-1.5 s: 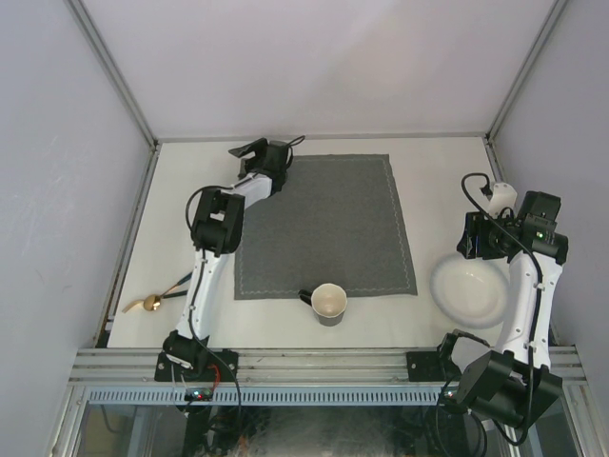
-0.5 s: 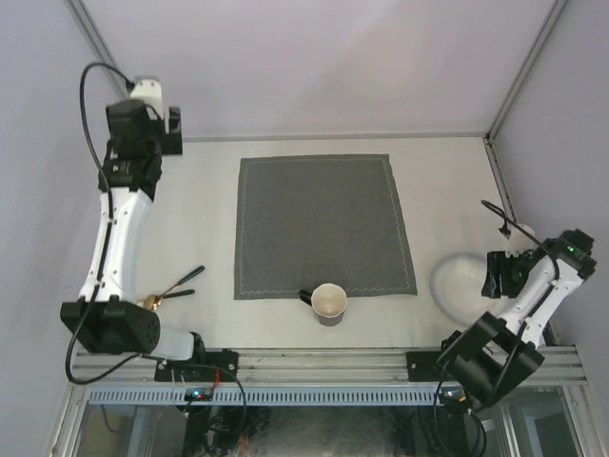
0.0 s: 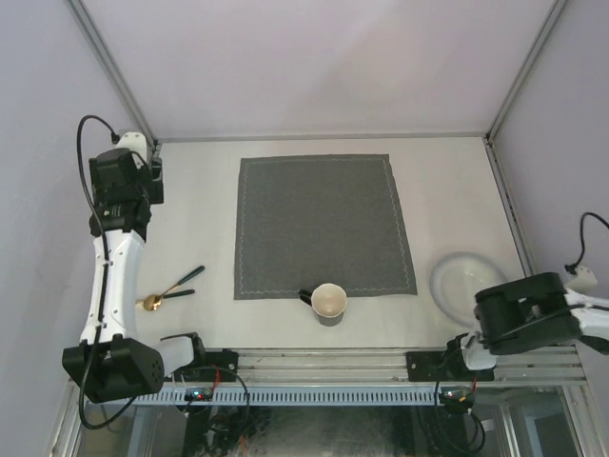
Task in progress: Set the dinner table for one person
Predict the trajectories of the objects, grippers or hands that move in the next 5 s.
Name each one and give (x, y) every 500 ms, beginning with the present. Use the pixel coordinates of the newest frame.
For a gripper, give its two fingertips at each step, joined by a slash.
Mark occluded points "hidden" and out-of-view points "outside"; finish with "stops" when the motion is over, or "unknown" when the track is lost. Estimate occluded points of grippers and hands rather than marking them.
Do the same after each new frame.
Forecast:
robot's left gripper: (108, 189)/(147, 187) (98, 196)/(137, 192) (98, 199)/(137, 194) (104, 203)/(143, 198) (126, 216)/(162, 211) stops
robot's right gripper: (508, 309)/(523, 313) (513, 310)/(522, 313) (502, 307)/(515, 309) (461, 234)/(498, 219) (445, 252)/(482, 241) (411, 272)/(437, 250) (427, 303)/(452, 278) (430, 305)/(453, 278) (435, 305)/(455, 278) (445, 313)/(461, 287) (445, 303)/(454, 289)

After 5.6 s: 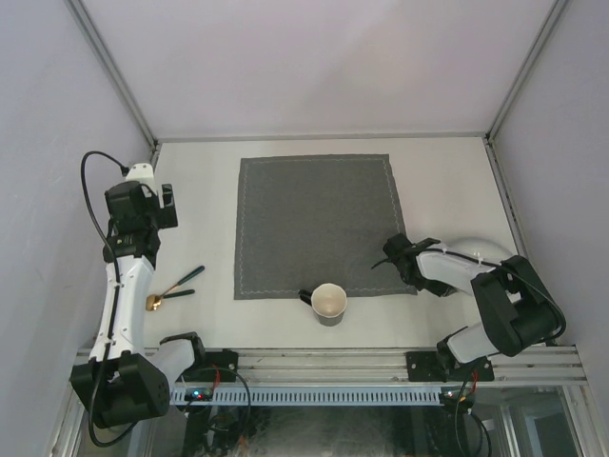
white plate: (475, 269) (474, 262) (458, 243) (452, 234) (446, 225) (439, 217) (424, 210) (406, 209) (379, 206) (349, 202) (323, 204)
robot's right gripper: (458, 286)/(459, 285) (459, 278)/(460, 277) (440, 257)/(441, 255) (432, 246)/(433, 244) (431, 241)/(432, 239) (428, 234)/(429, 233) (417, 228)/(418, 226) (401, 228)/(401, 226) (375, 223)/(375, 222) (349, 219)/(349, 217) (317, 224)/(317, 223)

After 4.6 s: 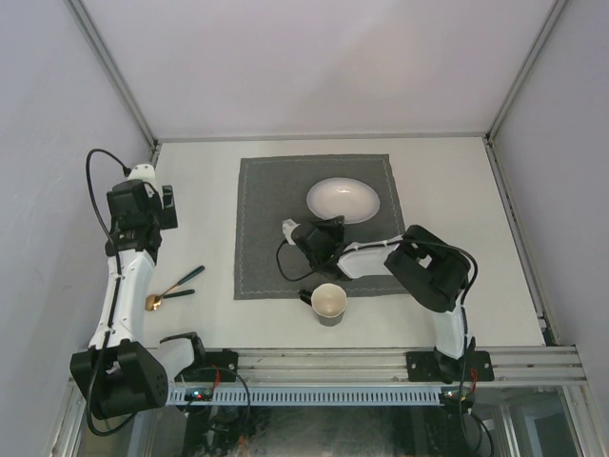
white plate: (343, 201) (318, 205) (316, 207) (317, 209) (313, 206) (310, 202) (312, 207) (311, 205) (305, 205) stops
robot's right gripper: (341, 218)/(341, 217) (317, 225)/(317, 223) (320, 226)/(320, 225) (319, 239)/(318, 215) (304, 227)/(306, 201) (292, 219)/(299, 191) (309, 241)/(313, 213) (301, 224)/(308, 195) (278, 186)/(300, 155) (358, 187)/(381, 183) (337, 214)/(351, 220)

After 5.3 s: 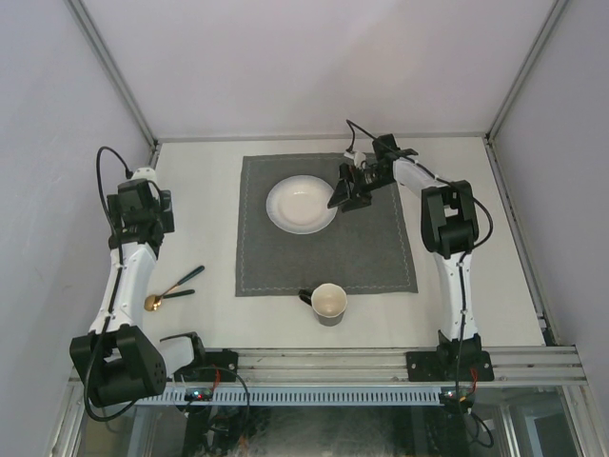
white plate: (302, 205) (302, 205) (299, 205) (302, 204) (305, 204) (299, 204) (291, 204) (286, 201) (284, 194) (283, 206) (294, 202)
grey cloth placemat: (323, 223) (323, 223) (321, 223) (324, 222) (329, 220) (324, 221) (318, 222) (313, 219) (311, 214) stops
robot's right gripper: (329, 207)/(342, 210) (320, 212)/(332, 215) (315, 214)/(326, 217) (316, 215)/(316, 215) (326, 212)/(327, 212) (339, 214)/(339, 215) (316, 219)/(317, 219) (312, 207)/(312, 207) (306, 202)/(307, 202) (307, 210)/(308, 211) (311, 211)/(311, 211)

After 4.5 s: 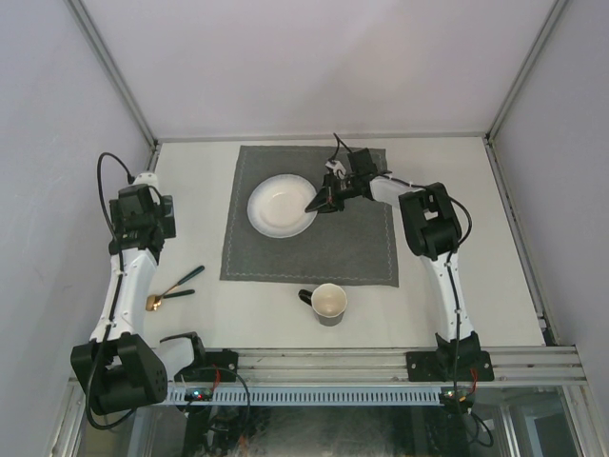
white plate: (283, 206) (294, 202) (306, 198) (315, 195) (313, 197) stops
robot's left gripper: (126, 230)/(159, 226) (126, 230)/(160, 226) (126, 230)/(160, 226) (126, 230)/(160, 226) (127, 230)/(160, 227) (127, 230)/(161, 227) (127, 230)/(161, 227) (128, 230)/(161, 227) (128, 230)/(161, 227) (128, 230)/(161, 226) (142, 230)/(175, 229)
robot's right gripper: (308, 210)/(308, 211) (311, 211)/(311, 211) (330, 208)/(330, 208) (338, 200)/(338, 201) (336, 202)/(336, 203) (332, 206)/(333, 207) (330, 204)/(336, 211) (329, 194)/(339, 203) (331, 183)/(342, 188) (315, 216)/(330, 209) (296, 242)/(308, 222)

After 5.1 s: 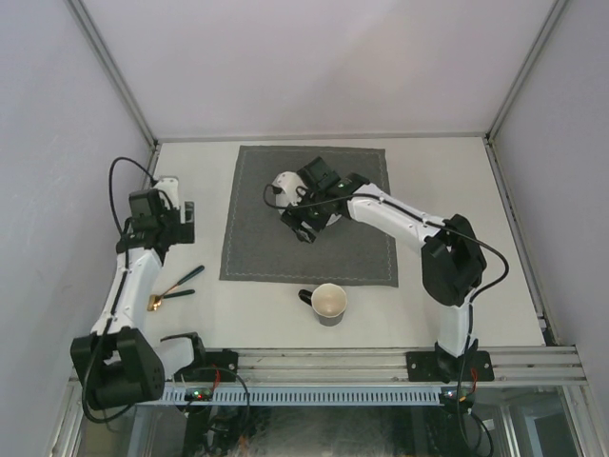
robot's left gripper: (158, 230)/(189, 231) (215, 247)/(240, 251) (222, 258)/(236, 259) (233, 262)/(233, 262) (235, 265)/(235, 265) (226, 267)/(226, 267) (223, 265)/(223, 265) (212, 238)/(216, 239) (189, 230)/(200, 231) (168, 235)/(193, 236) (160, 231)/(185, 231)
robot's right gripper: (302, 237)/(314, 217) (349, 213)/(367, 197) (353, 214)/(371, 197) (354, 213)/(372, 197) (354, 213)/(372, 197) (351, 213)/(368, 197) (359, 232)/(375, 215) (377, 266)/(392, 248) (377, 278)/(388, 262) (377, 285)/(384, 271) (388, 282)/(389, 281)

